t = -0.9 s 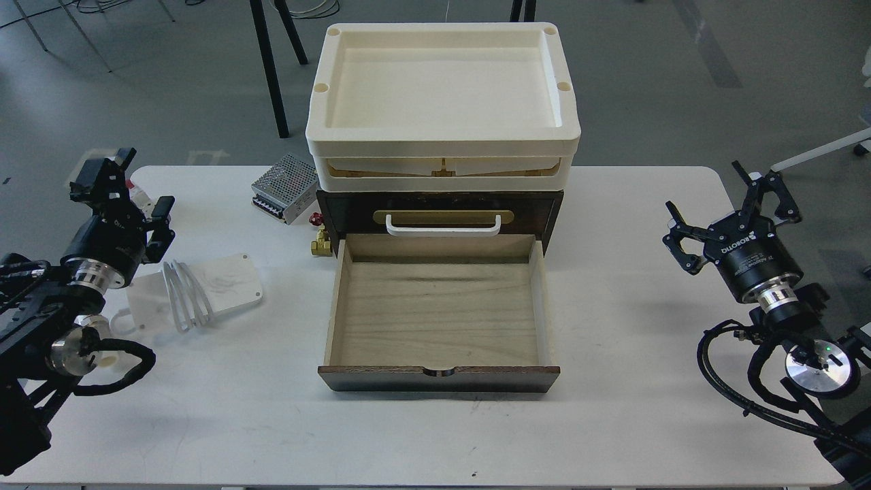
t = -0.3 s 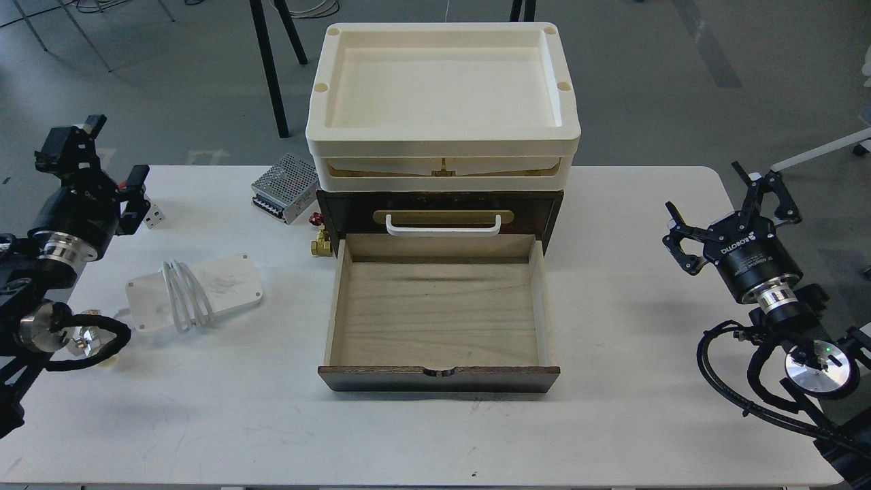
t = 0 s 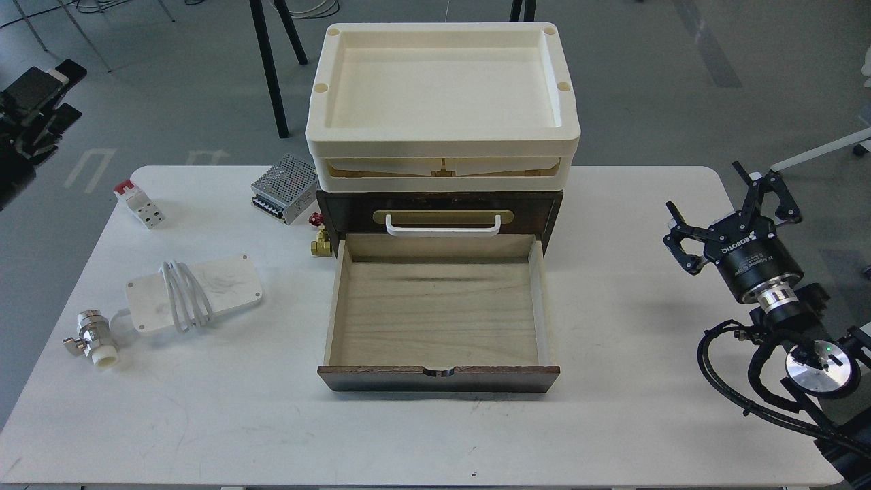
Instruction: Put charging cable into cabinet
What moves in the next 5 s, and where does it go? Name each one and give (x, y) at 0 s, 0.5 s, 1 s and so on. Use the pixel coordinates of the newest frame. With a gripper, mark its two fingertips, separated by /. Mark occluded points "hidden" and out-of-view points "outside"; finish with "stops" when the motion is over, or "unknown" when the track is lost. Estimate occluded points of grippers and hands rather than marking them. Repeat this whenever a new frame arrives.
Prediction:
white power strip with wrapped cable: (195, 293) (195, 293) (195, 293) (195, 293) (192, 283) (168, 255) hidden hidden hidden (410, 167) (427, 252)
robot's left gripper: (81, 85)/(82, 128) (172, 234)/(130, 233) (183, 299)/(139, 294) (201, 302)/(166, 299) (193, 308)/(191, 308) (175, 280)/(174, 280) (32, 180)/(32, 180) outside outside (392, 195)/(391, 194) (408, 273)/(407, 271)

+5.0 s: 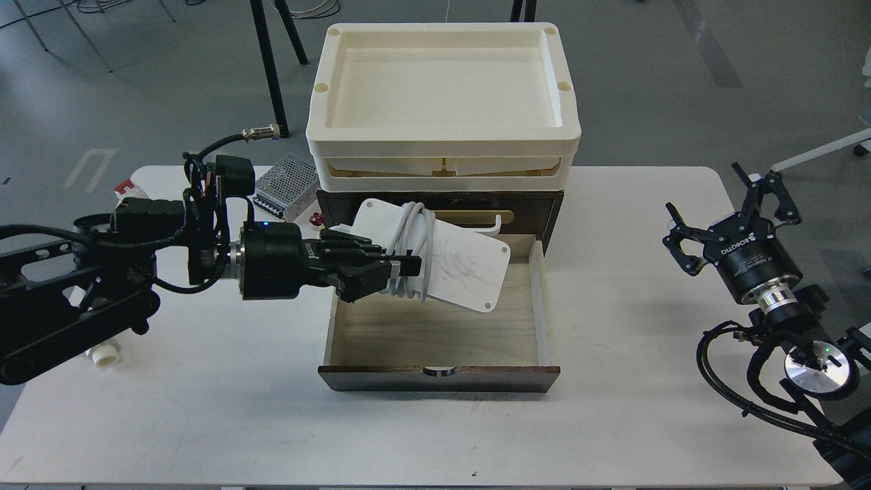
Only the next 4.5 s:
white power strip with wrapped cable: (427, 255) (445, 274) (458, 291) (441, 300) (436, 308) stops
robot's left gripper: (409, 273)/(407, 272) (432, 285)/(430, 284) (449, 307)/(446, 306) (434, 316)/(427, 313) (439, 321)/(416, 314) (436, 315)/(408, 304) (417, 303)/(389, 290) (329, 238)/(302, 238) (190, 182)/(192, 226) (156, 173)/(193, 217)

